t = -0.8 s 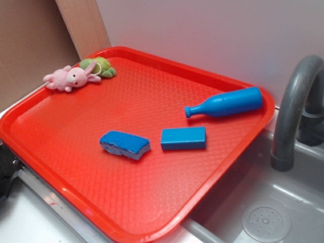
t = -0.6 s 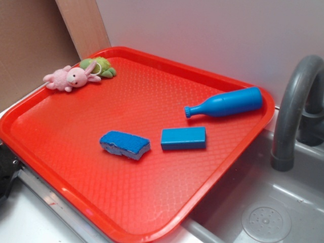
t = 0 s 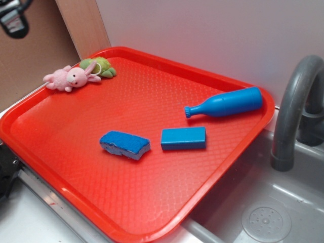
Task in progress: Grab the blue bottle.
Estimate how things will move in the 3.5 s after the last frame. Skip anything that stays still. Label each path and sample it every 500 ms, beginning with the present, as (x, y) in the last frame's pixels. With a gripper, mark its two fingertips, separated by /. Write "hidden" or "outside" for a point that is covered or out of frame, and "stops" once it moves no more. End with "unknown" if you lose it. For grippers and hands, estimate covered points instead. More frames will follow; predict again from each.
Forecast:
blue plastic bottle: (228, 103) (228, 103) (228, 103) (229, 105) (232, 109) (219, 100) (148, 45) (91, 1)
robot's right gripper: (14, 11)/(22, 25) (106, 7)/(108, 21) (166, 44)/(172, 60) (199, 76)/(204, 95) (214, 100)/(226, 122) (221, 105)/(233, 122) (159, 55)/(174, 71) outside

